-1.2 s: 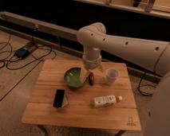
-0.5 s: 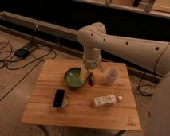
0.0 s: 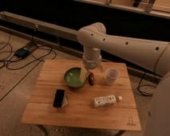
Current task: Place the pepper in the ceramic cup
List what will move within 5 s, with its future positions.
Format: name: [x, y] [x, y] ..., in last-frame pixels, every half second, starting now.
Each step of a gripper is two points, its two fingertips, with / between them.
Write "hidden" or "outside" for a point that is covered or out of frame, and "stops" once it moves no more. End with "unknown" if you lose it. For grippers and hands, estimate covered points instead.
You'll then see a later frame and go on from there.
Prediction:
green bowl: [76, 78] [76, 78] [76, 78] [76, 78] [76, 78] [76, 78] [76, 78] [75, 77] [74, 76] [73, 75] [73, 74]
robot's right gripper: [84, 83]/[100, 74] [84, 83]/[100, 74] [84, 83]/[100, 74] [84, 85]/[101, 76] [82, 90]/[99, 82] [86, 92]/[101, 85] [87, 92]/[101, 86] [85, 88]/[99, 84] [85, 86]/[99, 81] [84, 84]/[98, 80] [86, 83]/[95, 80]

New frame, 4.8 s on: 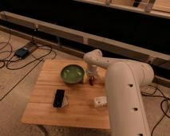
red pepper: [91, 79] [91, 79] [92, 77] [91, 71] [96, 66] [101, 63] [108, 64] [111, 66] [112, 68] [113, 69] [113, 71]
robot's right gripper: [85, 83]/[97, 79] [88, 82]/[92, 80] [90, 79]/[91, 79] [91, 73]/[91, 73] [95, 68]/[96, 67] [101, 64]/[102, 64] [107, 64]/[108, 64] [111, 67]/[112, 67] [108, 70]/[114, 68] [105, 71]/[118, 68] [105, 71]/[118, 68]

